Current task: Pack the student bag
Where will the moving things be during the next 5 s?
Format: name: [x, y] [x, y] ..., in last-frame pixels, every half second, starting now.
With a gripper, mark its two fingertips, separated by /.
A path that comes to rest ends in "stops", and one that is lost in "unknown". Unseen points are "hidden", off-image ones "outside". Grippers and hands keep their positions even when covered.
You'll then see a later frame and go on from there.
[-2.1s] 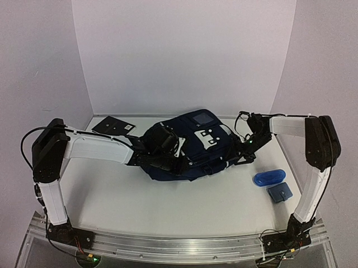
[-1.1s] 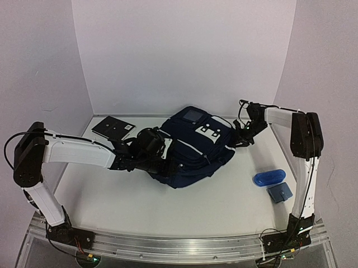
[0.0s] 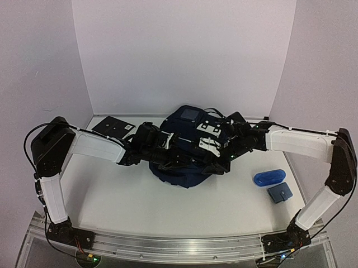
robot's left gripper: [189, 163]/[189, 163] [189, 163]/[189, 163] [189, 164]/[189, 164] [187, 164]/[188, 164] [173, 160]/[174, 160] [173, 160]/[174, 160] [172, 161]/[173, 161] [161, 154]/[161, 153] [154, 141]/[155, 141] [159, 147]/[160, 147] [160, 147]/[160, 147]
robot's right gripper: [203, 171]/[204, 161] [200, 164]/[202, 155] [200, 166]/[202, 160] [203, 160]/[203, 160] [217, 157]/[217, 157] [201, 166]/[203, 152] [195, 165]/[195, 165] [205, 164]/[205, 164] [212, 166]/[213, 162] [189, 159]/[193, 147] [185, 168]/[187, 158]

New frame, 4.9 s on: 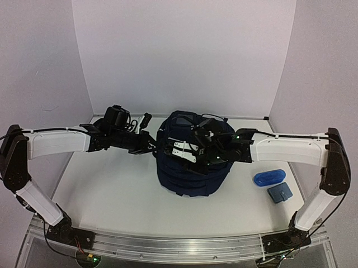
navy blue backpack: [194, 153] [194, 153] [195, 155] [195, 157] [195, 158] [195, 158] [195, 158] [197, 157] [200, 155] stops
black hardcover book: [114, 129] [114, 129] [114, 129] [114, 129] [114, 129] [114, 129] [115, 129] [129, 132] [146, 135] [149, 135] [151, 135]
robot's left gripper: [160, 147]/[160, 147] [160, 148]/[160, 147] [157, 142]/[157, 142] [158, 131]/[163, 130] [116, 133]/[132, 128] [94, 120]/[109, 114] [96, 124]/[107, 118] [120, 128]/[124, 127] [124, 141]/[130, 138] [128, 137]/[130, 135] [131, 134]/[131, 133]
robot's right gripper: [184, 168]/[187, 155] [188, 159]/[188, 158] [194, 156]/[194, 156] [196, 158]/[196, 157] [191, 163]/[191, 163] [189, 166]/[189, 165] [188, 168]/[188, 167] [188, 164]/[188, 164] [190, 160]/[191, 160] stops

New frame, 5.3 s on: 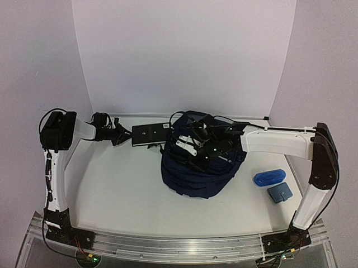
black hardcover book: [152, 135] [152, 134] [153, 133] [153, 131] [152, 134] [141, 135] [129, 146] [122, 169] [130, 194] [134, 200] [138, 203]
robot's left gripper: [132, 136]/[133, 134] [132, 138]/[134, 136] [133, 137]/[133, 136] [134, 130]/[135, 127] [134, 134]/[135, 134] [123, 132]/[123, 132] [110, 137]/[110, 137] [103, 151]/[103, 151] [106, 151]/[106, 151] [109, 164]/[117, 159] [114, 185]/[122, 179]
robot's right gripper: [190, 161]/[190, 161] [190, 163]/[190, 162] [189, 163]/[190, 163] [189, 164]/[190, 163] [189, 164]/[190, 163] [183, 174]/[190, 159] [169, 155]/[177, 137] [154, 156]/[160, 140] [142, 173]/[144, 160] [158, 198]/[164, 190] [159, 220]/[165, 210]

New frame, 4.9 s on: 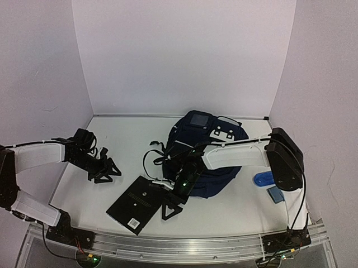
black hardcover book: [138, 204] [138, 200] [137, 195] [136, 192] [134, 172] [135, 158] [138, 150] [144, 145] [148, 144] [164, 141] [162, 130]
robot's left gripper: [113, 179]/[121, 174] [124, 191]/[131, 186] [131, 177]/[134, 176] [136, 181]/[136, 181] [126, 162]/[127, 162] [129, 144]/[129, 144] [131, 140]/[131, 139] [137, 134]/[137, 134] [134, 138]/[137, 134] [115, 126]/[128, 115] [123, 124]/[132, 107]
robot's right gripper: [164, 218]/[170, 208] [151, 217]/[159, 207] [153, 212]/[161, 204] [152, 209]/[161, 200] [150, 171]/[160, 167] [145, 160]/[154, 161] [161, 148]/[173, 150] [153, 147]/[160, 151] [157, 143]/[158, 144] [173, 139]/[174, 139] [173, 127]/[175, 125]

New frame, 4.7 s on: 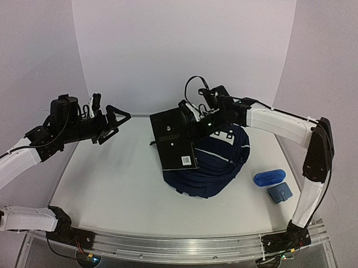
black hardcover book: [174, 139] [154, 124] [152, 120] [158, 119] [163, 118] [158, 133] [162, 136] [167, 131] [168, 127] [172, 127] [172, 129]
robot's left gripper: [118, 130]/[130, 116] [123, 117]/[130, 98] [136, 125]/[139, 103] [139, 125]/[140, 104] [141, 124]/[142, 111] [140, 131]/[141, 128] [140, 132]/[141, 129] [145, 124]/[145, 123] [146, 123]/[145, 121] [150, 123]/[150, 121] [150, 126]/[150, 124]
robot's right gripper: [180, 138]/[182, 137] [171, 126]/[172, 123] [181, 124]/[181, 120] [172, 117]/[172, 113] [166, 124]/[167, 121] [172, 157]/[173, 129] [210, 124]/[218, 119] [201, 121]/[204, 130] [202, 118]/[204, 131] [204, 118]/[203, 129] [197, 124]/[204, 133]

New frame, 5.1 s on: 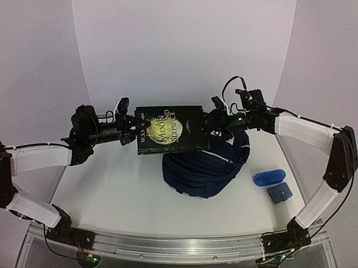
navy blue backpack: [204, 155] [204, 155] [204, 155] [204, 155] [204, 155] [203, 155] [203, 156] [200, 157] [193, 159] stops
black hardcover book: [172, 130] [172, 134] [169, 140] [160, 146] [132, 143] [128, 152] [136, 157] [146, 158] [160, 151] [178, 142] [175, 142]
robot's left gripper: [150, 125]/[150, 123] [153, 126]/[153, 124] [151, 138]/[152, 131] [144, 145]/[144, 143] [116, 142]/[117, 140] [111, 152]/[112, 149] [113, 154]/[114, 151] [131, 156]/[131, 153] [147, 150]/[148, 148] [167, 144]/[168, 139] [158, 147]/[161, 141]
robot's right gripper: [197, 126]/[205, 134] [191, 129]/[192, 135] [188, 137]/[188, 138] [194, 131]/[201, 134] [190, 164]/[196, 156] [190, 171]/[193, 165] [192, 156]/[192, 156] [187, 128]/[187, 128] [175, 128]/[176, 128] [173, 133]/[173, 132] [172, 137]/[172, 137]

